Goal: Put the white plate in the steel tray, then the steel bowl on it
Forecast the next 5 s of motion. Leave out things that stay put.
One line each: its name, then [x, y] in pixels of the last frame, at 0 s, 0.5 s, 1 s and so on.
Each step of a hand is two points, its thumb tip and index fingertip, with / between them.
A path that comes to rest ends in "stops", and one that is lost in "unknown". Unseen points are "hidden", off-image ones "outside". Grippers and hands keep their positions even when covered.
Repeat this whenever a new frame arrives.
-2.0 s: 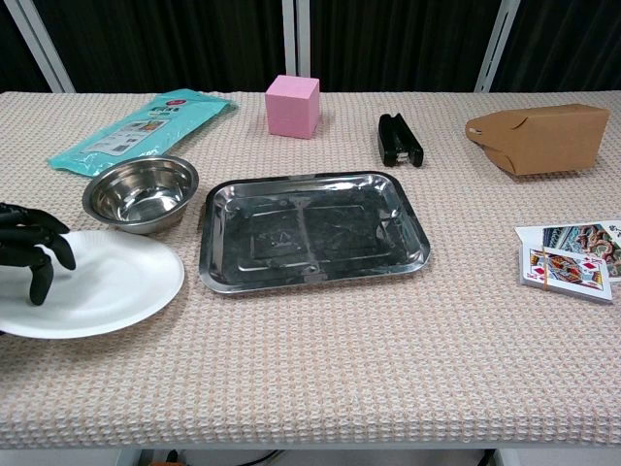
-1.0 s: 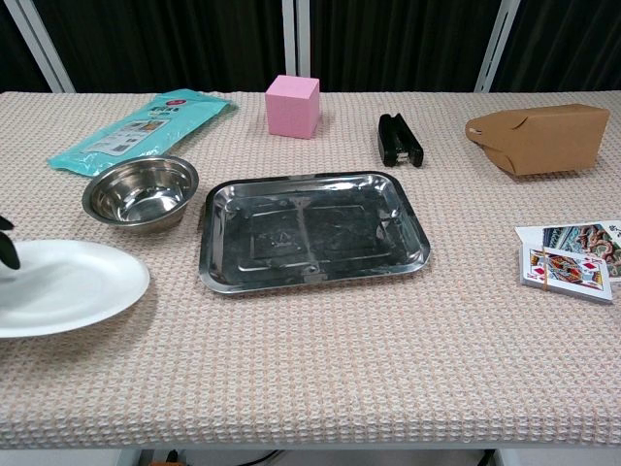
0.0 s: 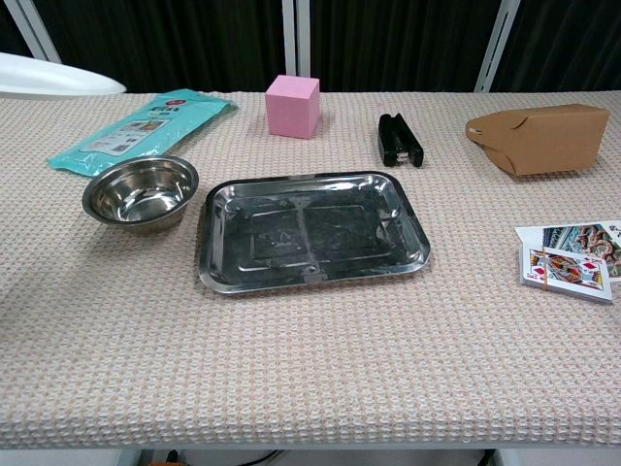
white plate: [10, 75] [211, 129] [283, 185] [307, 203] [314, 219] [302, 216] [302, 218] [302, 222] stops
silver and black robot hand: outside [154, 129]/[154, 116] [236, 185]/[238, 175] [259, 210]/[263, 200] [258, 233]/[269, 222] [246, 223]/[257, 211] [247, 225]/[260, 211] [243, 230]/[276, 190] [236, 231]/[302, 142] [221, 223]/[287, 131] [179, 201]/[236, 93]

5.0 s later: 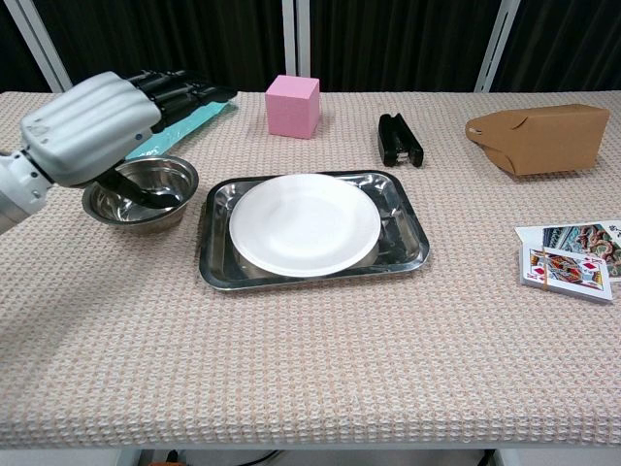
steel bowl: [141, 194] [141, 194] [142, 193] [140, 186] [145, 168] [181, 144] [296, 166] [314, 197] [308, 200] [315, 209] [312, 209]
silver and black robot hand: [179, 201]/[236, 93] [73, 232]/[103, 166] [108, 223]/[124, 190] [125, 219]/[137, 195] [134, 205]/[143, 184] [162, 183]/[172, 163] [266, 204]/[284, 188] [291, 230]/[310, 210] [287, 233]/[307, 212] [266, 249]/[296, 226] [233, 225]/[272, 186]

